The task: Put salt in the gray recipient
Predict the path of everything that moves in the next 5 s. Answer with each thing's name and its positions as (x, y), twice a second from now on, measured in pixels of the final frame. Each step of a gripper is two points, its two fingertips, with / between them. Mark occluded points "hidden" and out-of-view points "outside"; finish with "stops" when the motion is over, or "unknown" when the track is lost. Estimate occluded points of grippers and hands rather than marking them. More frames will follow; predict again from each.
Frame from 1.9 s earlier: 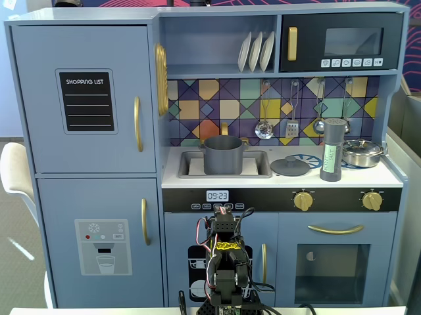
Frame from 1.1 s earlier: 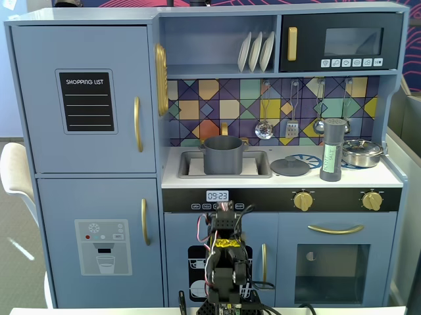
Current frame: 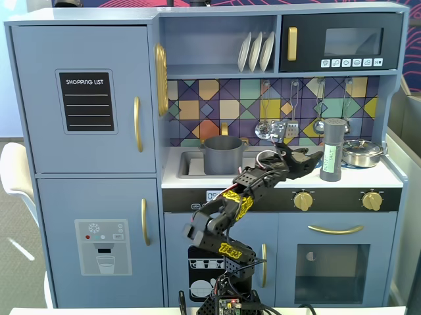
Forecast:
gray salt shaker with green label: (332, 150) (332, 150) (333, 149) (334, 147) (325, 121) (258, 104) (220, 105) (210, 103) (214, 112) (209, 116) (202, 102)
black robot gripper: (308, 150)/(323, 152) (320, 151)/(337, 153) (327, 148)/(344, 151) (330, 143)/(347, 146) (321, 116)/(339, 123) (257, 96)/(264, 111) (228, 97)/(218, 113) (220, 97)/(204, 111) (223, 106)/(206, 119) (218, 110)/(202, 123) (211, 96)/(194, 110)

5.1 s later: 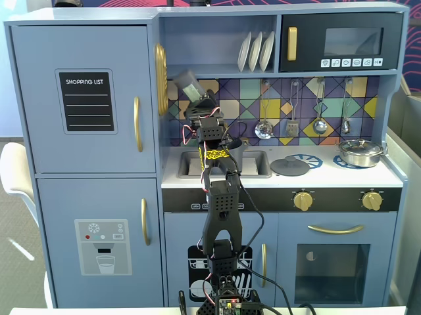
gray salt shaker with green label: (200, 98) (212, 119) (227, 105) (309, 110) (327, 133) (332, 150) stops
black robot gripper: (210, 92)/(193, 106) (222, 112)/(205, 126) (229, 97)/(225, 113) (305, 102)/(323, 110) (324, 127)/(342, 130) (328, 142)/(347, 146) (328, 145)/(348, 149) (327, 148)/(348, 152) (313, 153)/(334, 157) (256, 175)/(269, 176) (220, 203)/(225, 203)

